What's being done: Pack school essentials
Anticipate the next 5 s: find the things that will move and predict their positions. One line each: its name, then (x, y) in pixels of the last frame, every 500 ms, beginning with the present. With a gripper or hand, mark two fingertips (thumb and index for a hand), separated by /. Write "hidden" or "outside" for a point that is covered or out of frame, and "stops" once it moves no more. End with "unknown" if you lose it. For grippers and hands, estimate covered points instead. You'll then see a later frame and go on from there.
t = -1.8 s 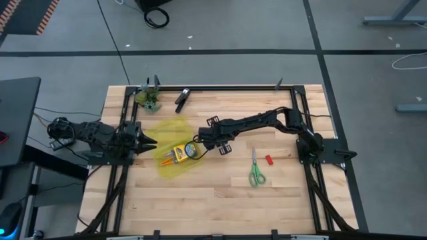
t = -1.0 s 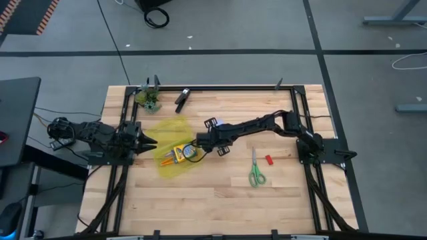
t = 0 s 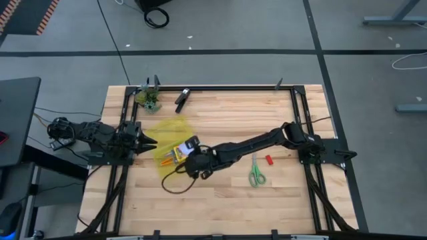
lavender sticky note pad: (187, 149) (173, 157) (164, 163) (165, 161) (171, 157) (169, 163) stops
robot's right gripper: (190, 155)/(190, 155) (177, 166)/(177, 166) (165, 172)/(165, 172) (165, 167)/(165, 167) (171, 164)/(171, 164) (172, 171)/(172, 165) (179, 162)/(179, 155) (208, 153)/(210, 146) (240, 152)/(244, 147) (263, 162)/(267, 158) (269, 163)/(274, 159)

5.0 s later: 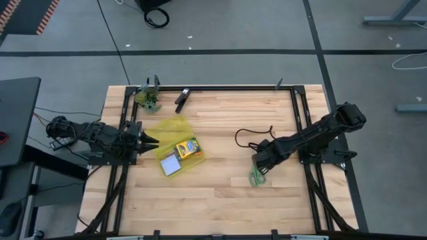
robot's right gripper: (269, 163)/(274, 159) (267, 164)/(272, 160) (267, 162)/(269, 161) (263, 160)/(264, 159) (252, 157)/(253, 156) (233, 157)/(234, 156) (214, 154)/(214, 152) (197, 156)/(197, 155) (196, 161)/(195, 159) (196, 160)/(195, 157) (196, 156)/(196, 153)

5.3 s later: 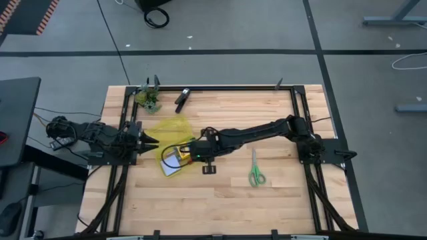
green-handled scissors: (256, 171) (256, 171) (256, 171) (255, 171) (254, 171) (254, 171) (254, 171) (251, 172) (244, 169) (231, 161) (214, 151)
robot's left gripper: (159, 142)/(159, 146) (162, 140)/(162, 144) (167, 141)/(167, 145) (167, 147)/(166, 150) (167, 151)/(167, 155) stops
robot's right gripper: (201, 156)/(201, 153) (224, 161)/(228, 154) (245, 168)/(252, 163) (251, 171)/(259, 167) (249, 173)/(257, 169) (249, 173)/(256, 169) (249, 173)/(254, 170) (248, 173)/(252, 170) (239, 170)/(243, 168) (225, 160)/(229, 157) (210, 148)/(213, 145)

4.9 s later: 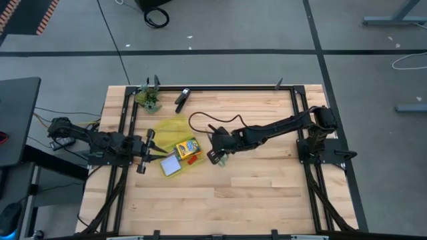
green-handled scissors: (218, 153) (199, 144) (187, 146) (177, 149) stops
robot's left gripper: (167, 153)/(166, 157) (166, 147)/(165, 152) (168, 139)/(167, 144) (173, 138)/(174, 148) (178, 139)/(179, 149) (181, 138)/(181, 148) (182, 140)/(183, 149) (183, 141)/(183, 147) (183, 142)/(183, 147) (183, 142)/(183, 147) (183, 146)/(183, 150)
robot's right gripper: (213, 151)/(217, 147) (192, 141)/(194, 136) (180, 143)/(181, 137) (176, 147)/(176, 140) (175, 145)/(175, 139) (175, 146)/(175, 139) (175, 145)/(175, 138) (175, 147)/(175, 140) (175, 146)/(175, 140) (176, 149)/(177, 137) (189, 148)/(189, 137)

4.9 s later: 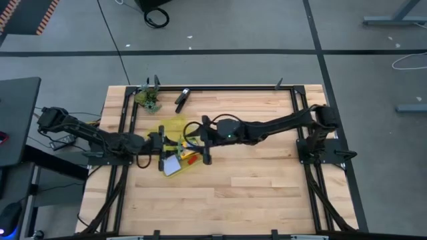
green-handled scissors: (179, 150) (180, 149) (181, 151) (180, 158) (181, 164) stops
robot's left gripper: (183, 145)/(183, 150) (180, 147)/(181, 152) (178, 153)/(178, 157) (174, 161)/(174, 165) (171, 165)/(172, 169) (171, 165)/(172, 169) (170, 163)/(172, 171) (170, 161)/(172, 170) (172, 154)/(172, 161) (168, 146)/(167, 153) (160, 136)/(159, 141)
robot's right gripper: (185, 149)/(185, 137) (201, 139)/(203, 128) (211, 123)/(216, 112) (214, 121)/(220, 111) (215, 122)/(220, 111) (214, 123)/(219, 112) (214, 124)/(219, 113) (215, 125)/(219, 114) (214, 130)/(218, 119) (229, 128)/(231, 119) (250, 128)/(252, 121)

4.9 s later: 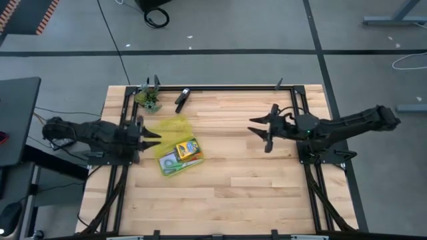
human hand: outside outside outside outside outside outside outside (0, 233)/(3, 218) (0, 215)/(7, 201) (0, 217)/(9, 203) (0, 217)/(10, 204)
robot's left gripper: (162, 138)/(162, 143) (156, 134)/(155, 138) (163, 141)/(163, 143) (162, 151)/(162, 152) stops
robot's right gripper: (247, 128)/(249, 120) (262, 132)/(262, 124) (267, 131)/(267, 128) stops

